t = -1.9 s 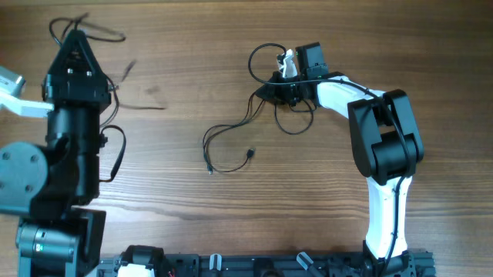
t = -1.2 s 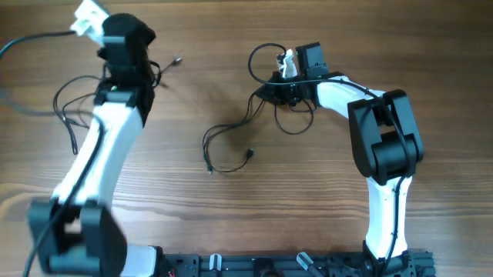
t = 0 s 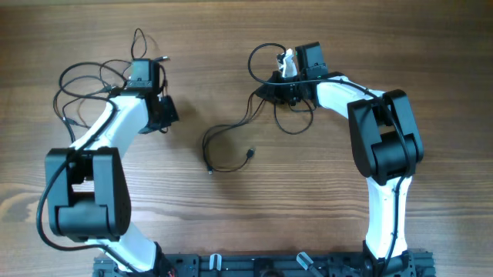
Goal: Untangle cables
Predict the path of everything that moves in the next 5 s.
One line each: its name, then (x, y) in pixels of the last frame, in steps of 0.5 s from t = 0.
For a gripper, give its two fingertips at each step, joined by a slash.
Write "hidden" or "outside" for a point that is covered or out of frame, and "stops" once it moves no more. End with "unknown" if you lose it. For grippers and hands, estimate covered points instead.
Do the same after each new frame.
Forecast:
black cable with silver-tipped plug: (136, 70) (135, 68) (132, 66) (132, 63) (130, 60) stops
doubled black USB cable: (253, 127) (253, 127) (253, 127) (253, 127) (253, 127) (253, 127) (253, 127) (253, 127) (252, 126) (253, 128) (196, 73)
robot's left gripper: (163, 120)/(163, 120) (144, 87)/(144, 87) (132, 71)/(133, 70) (158, 115)/(159, 115) (149, 81)/(151, 80) (166, 80)/(177, 76) (215, 117)/(246, 114) (237, 119)/(269, 123) (244, 112)/(254, 114) (245, 120)/(245, 120) (196, 55)/(196, 55)
robot's right gripper: (257, 93)/(257, 93) (257, 93)/(258, 93) (258, 93)/(258, 93) (258, 93)/(258, 93) (258, 93)/(258, 93) (253, 95)/(253, 95) (301, 76)/(324, 92) (307, 74)/(332, 89) stops

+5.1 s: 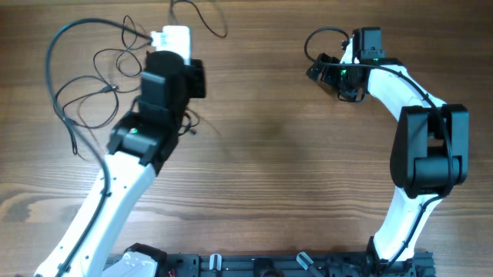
doubled black USB cable: (182, 59) (153, 137) (162, 123) (165, 104) (167, 137) (168, 144) (167, 140) (158, 119) (150, 109) stops
robot's left gripper: (183, 54)/(183, 54) (147, 120)/(147, 120) (155, 83)/(155, 83) (154, 83)/(155, 83) (143, 140)/(173, 135) (175, 171)/(196, 167) (204, 186)/(209, 186) (191, 105)/(191, 105) (137, 104)/(158, 97) (150, 146)/(150, 146) (152, 173)/(154, 173)

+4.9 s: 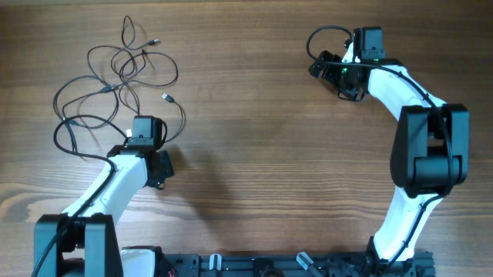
doubled black USB cable: (150, 109) (150, 109) (150, 109) (149, 109) (149, 109) (151, 106) (153, 104) (155, 104) (156, 104) (156, 96) (149, 87)
robot's left gripper: (152, 174)/(154, 174) (146, 171)/(146, 171) (149, 171)/(150, 171) (150, 157)/(150, 157) (130, 185)/(130, 185) (146, 158)/(148, 156) (146, 137)/(151, 133) (141, 119)/(151, 111) (154, 162)/(154, 162) (180, 146)/(180, 146) (170, 125)/(173, 123)

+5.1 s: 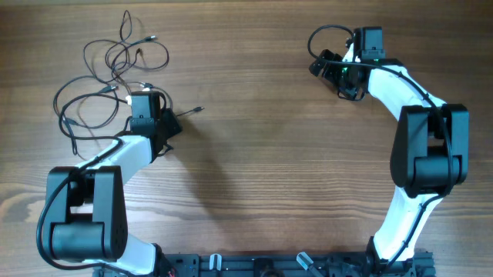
robot's left gripper: (166, 124)/(169, 123) (162, 124)/(166, 122) (163, 124)/(163, 124) (167, 124)/(167, 124) (168, 123)/(168, 123) (179, 132)/(185, 129) (179, 154)/(185, 153) (165, 145)/(198, 144) stops
robot's right gripper: (311, 67)/(335, 84) (311, 67)/(335, 84) (311, 68)/(335, 84) (310, 77)/(335, 95) (328, 93)/(358, 109) (339, 91)/(373, 103) (338, 93)/(372, 106) (334, 103)/(367, 115) (333, 102)/(365, 114) (339, 108)/(339, 108) (336, 119)/(337, 119)

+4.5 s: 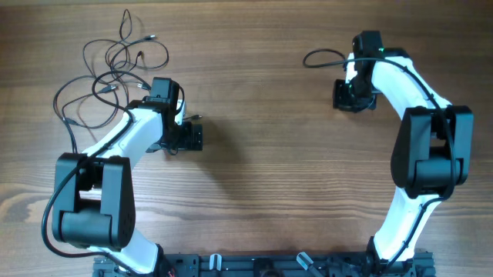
robot's right gripper: (339, 108)/(339, 108) (336, 119)/(337, 119) (325, 116)/(353, 118) (320, 92)/(352, 93) (319, 58)/(351, 59) (319, 58)/(351, 59) (324, 12)/(365, 9) (392, 28)/(456, 18) (373, 157)/(425, 152) (351, 146)/(396, 141) (348, 160)/(389, 156)

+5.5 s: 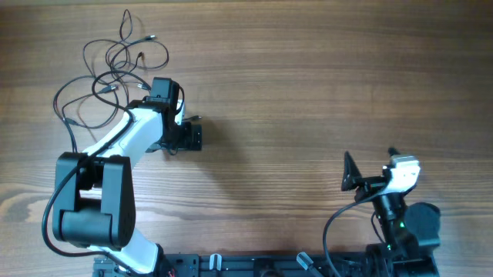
robot's left gripper: (163, 145)/(197, 145) (163, 145)/(197, 145) (163, 145)/(197, 145) (163, 145)/(197, 145) (163, 145)/(197, 145) (163, 145)/(197, 145) (163, 145)/(197, 145) (163, 145)/(197, 145) (163, 145)/(197, 145) (159, 128)/(194, 127) (161, 118)/(196, 117)
robot's right gripper: (347, 154)/(388, 149) (361, 137)/(408, 129) (346, 144)/(387, 139) (359, 141)/(401, 140) (359, 141)/(401, 140) (355, 142)/(398, 138) stops

